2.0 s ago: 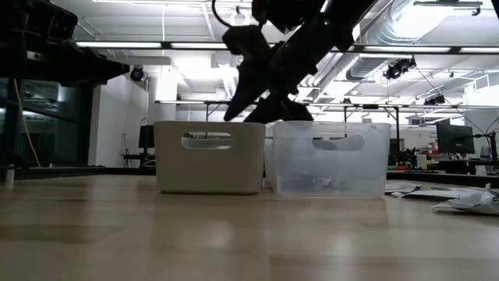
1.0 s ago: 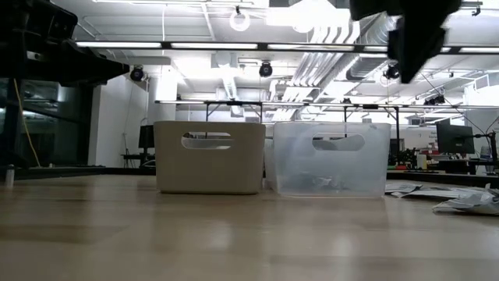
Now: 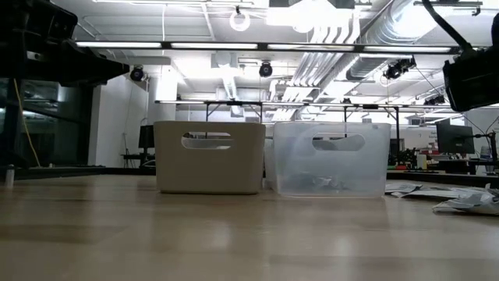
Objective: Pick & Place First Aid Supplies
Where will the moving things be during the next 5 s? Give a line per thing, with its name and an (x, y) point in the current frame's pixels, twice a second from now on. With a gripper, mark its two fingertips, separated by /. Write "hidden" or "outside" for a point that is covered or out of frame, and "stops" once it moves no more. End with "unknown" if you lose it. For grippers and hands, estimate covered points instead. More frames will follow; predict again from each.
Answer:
translucent plastic bin: (331, 159) (331, 159) (331, 159) (331, 159) (331, 159) (331, 159) (331, 159) (331, 159) (331, 159) (331, 159) (348, 159)
crinkled white packet: (473, 205) (473, 205) (473, 205) (474, 205) (476, 205) (465, 157) (411, 104) (349, 103) (330, 140) (332, 148) (343, 176)
robot's right gripper: outside outside outside outside outside outside (426, 75)/(426, 75) (360, 92)/(360, 92) (345, 123)/(345, 123) (345, 132)/(347, 133) (359, 115)/(370, 127)

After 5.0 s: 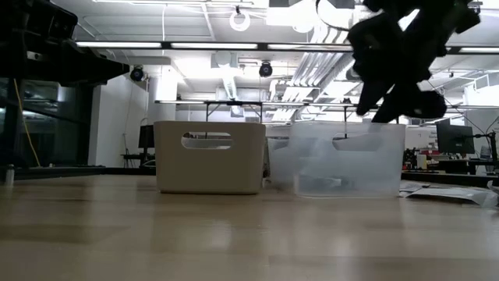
translucent plastic bin: (348, 159) (348, 159) (348, 159) (348, 159) (348, 159) (347, 159) (346, 159) (343, 159) (338, 159) stops
crinkled white packet: (343, 176) (343, 183) (343, 183) (343, 183) (343, 183) (342, 183) (341, 183) (338, 183) (334, 183) stops
white packet with dark print: (409, 188) (409, 188) (409, 188) (409, 188) (411, 188) (412, 188) (413, 188) (414, 175) (426, 115) (405, 80) (363, 78)
robot's right gripper: (359, 115)/(370, 127) (401, 120)/(409, 128) (423, 151)/(416, 155) (432, 173)/(412, 170) (431, 191)/(410, 186) (423, 193)/(410, 189) (422, 193)/(421, 193) (411, 172)/(411, 172) (433, 107)/(433, 107) outside (371, 36)/(371, 36)

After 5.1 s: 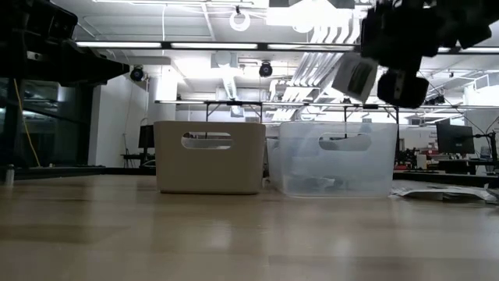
white packet with dark print: (355, 77) (348, 109) (345, 155) (345, 183) stops
robot's right gripper: (363, 54)/(363, 54) (350, 86)/(350, 86) (348, 108)/(349, 112) (347, 92)/(353, 110) (392, 80)/(398, 99) (493, 101)/outside outside outside outside outside outside

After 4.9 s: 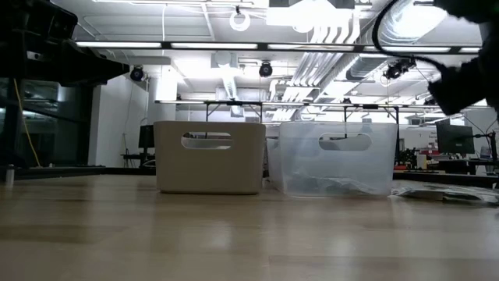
square white packet: hidden hidden (436, 83) (370, 103) (329, 138) (320, 164) (324, 179) stops
robot's right gripper: outside outside (465, 79)/(465, 79) (376, 97)/(376, 97) (333, 126)/(333, 126) (328, 150)/(322, 148) (336, 121)/(336, 124) (399, 109)/(404, 116) outside outside outside

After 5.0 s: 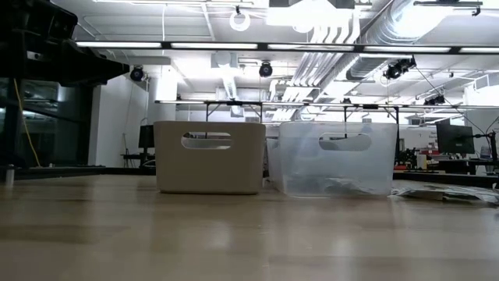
small white packet: hidden hidden hidden hidden hidden hidden hidden hidden (427, 88) (351, 80) (337, 124)
robot's right gripper: outside outside outside outside outside outside outside outside (427, 88)/(427, 88) (355, 81)/(355, 81) (344, 128)/(344, 128)

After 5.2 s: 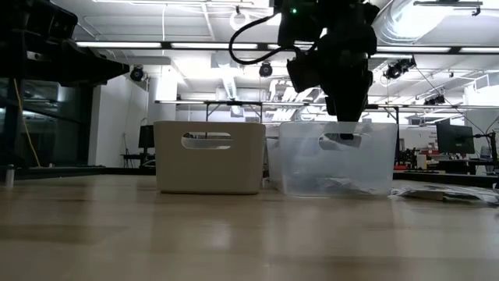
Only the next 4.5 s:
small white packet: (341, 144) (341, 159) (341, 174) stops
robot's right gripper: (347, 135)/(347, 136) (347, 134)/(348, 138) (391, 92)/(391, 99) outside outside outside outside outside outside outside

